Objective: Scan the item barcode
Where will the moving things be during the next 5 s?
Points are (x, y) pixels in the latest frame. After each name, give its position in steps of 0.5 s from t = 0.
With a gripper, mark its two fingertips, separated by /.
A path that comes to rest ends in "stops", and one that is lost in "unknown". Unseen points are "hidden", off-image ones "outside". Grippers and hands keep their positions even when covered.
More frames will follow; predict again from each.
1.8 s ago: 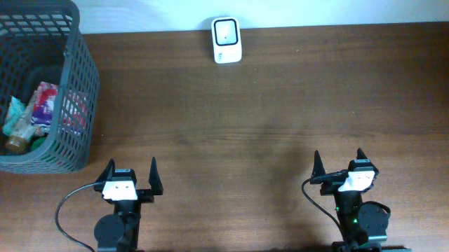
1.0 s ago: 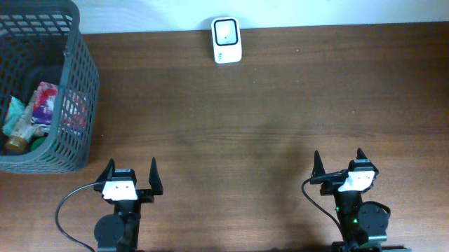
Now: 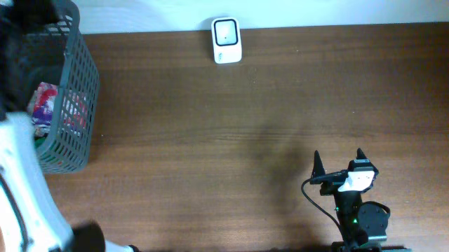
red and purple packet: (58, 109) (58, 109) (58, 109) (60, 61) (109, 26) (237, 87) (259, 109) stops
small teal tissue pack: (44, 122) hidden hidden hidden (46, 118) (46, 118) hidden (46, 118) (46, 118) (44, 90) (40, 45)
robot's left gripper: outside outside/(29, 93) (35, 111)/(59, 102) (10, 70)/(10, 70) (101, 19)/(102, 18) (247, 102)/(247, 102) (215, 70)/(239, 64) outside (9, 116)/(33, 110) (47, 123)/(65, 120) (53, 96)/(53, 96)

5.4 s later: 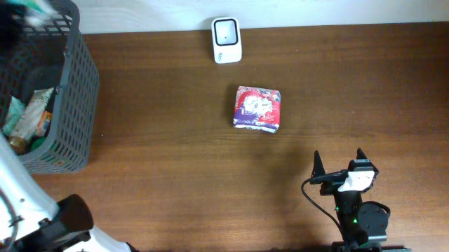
red and purple packet: (257, 109) (260, 108) (273, 104) (281, 104) stops
small teal tissue pack: (37, 9) (210, 93) (237, 112) (226, 105) stops
teal wipes pouch: (14, 117) (14, 117) (14, 117) (14, 117) (14, 117) hidden hidden hidden (31, 122) stops
small orange pack: (43, 124) (43, 124) (43, 124) (43, 124) (43, 124) (43, 124) (44, 123) (49, 119) (62, 109) (59, 109) (56, 109)
robot's left gripper: (23, 14)/(23, 14) (212, 96)/(212, 96) (245, 117)/(245, 117) (225, 106)/(229, 105) (58, 26)/(96, 8) outside/(23, 95) (19, 123)/(50, 122) (38, 128)/(41, 128) (21, 36)/(21, 36) (43, 70)/(62, 59) (72, 107)/(86, 100)

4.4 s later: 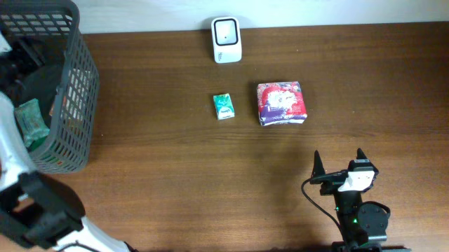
white tube with gold cap: hidden hidden (10, 77) (70, 87) (171, 103) (251, 116) (246, 116) stops
teal wipes pouch: (31, 122) (31, 122) (31, 122) (31, 122) (31, 122) (31, 122) (31, 122) (31, 122) (28, 105) (48, 60) (161, 65)
robot's left gripper: (29, 58)/(46, 48) (69, 105)/(86, 96) (67, 102)/(68, 101) (81, 14)/(82, 13) (257, 112)/(258, 112) (223, 84)/(249, 79) outside/(19, 52) (4, 122)/(30, 107) (30, 134)/(45, 128) (21, 45)/(23, 42) (192, 66)/(195, 65)

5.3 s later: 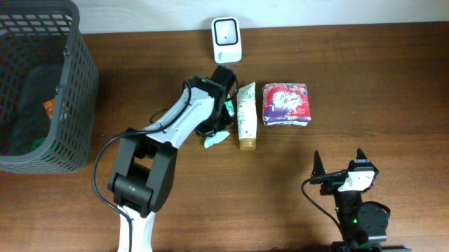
small orange pack: (53, 109) (53, 109) (53, 109) (53, 109) (14, 72) (163, 85) (198, 100) (194, 108) stops
robot's left gripper: (211, 131)/(214, 130) (142, 44)/(177, 27) (10, 83)/(40, 69) (55, 111)/(71, 104) (37, 97)/(37, 97) (181, 53)/(181, 53) (197, 95)/(203, 95) outside/(3, 30) (4, 133)/(37, 108) (21, 161)/(49, 134) (41, 166)/(62, 143)

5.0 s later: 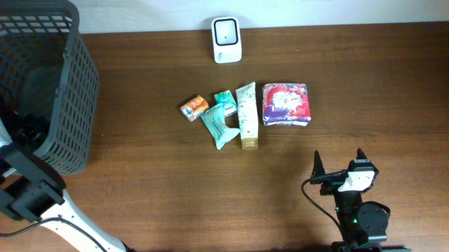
red and purple packet: (286, 104) (286, 104) (286, 104) (286, 104) (286, 104) (286, 104) (286, 104) (291, 106) (313, 113) (336, 121) (316, 115)
jar with green lid: hidden hidden (73, 15) (149, 88) (169, 110) stops
robot's left gripper: (41, 166)/(62, 143) (39, 159)/(55, 143) outside/(4, 12) (156, 90)/(176, 86) (150, 113)/(181, 107) (126, 62)/(166, 55) stops
robot's right gripper: (318, 152)/(354, 149) (318, 152)/(354, 149) (318, 152)/(354, 149) (318, 152)/(354, 149) (318, 152)/(354, 149) (318, 152)/(354, 149) (318, 152)/(354, 149) (305, 155)/(341, 136) (301, 100)/(327, 107) (326, 106)/(327, 106) (281, 115)/(308, 110)

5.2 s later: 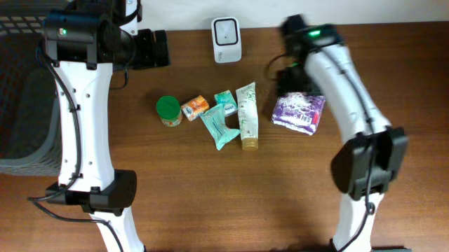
red and purple packet: (297, 109) (297, 109) (326, 110) (297, 117) (299, 109) (327, 70) (354, 31) (441, 116) stops
white tube with gold cap: (248, 116) (248, 116) (248, 116) (248, 116) (248, 116) (248, 116) (248, 116) (248, 116) (248, 116) (249, 116) (276, 118)
robot's right gripper: (286, 95)/(321, 94) (311, 100)/(322, 110) (356, 103)/(356, 103) (283, 83)/(317, 85) (300, 119)/(302, 120) (237, 24)/(237, 24) (362, 40)/(362, 40) (423, 73)/(439, 101) (241, 112)/(267, 110) (241, 118)/(256, 117) (265, 119)/(287, 117)

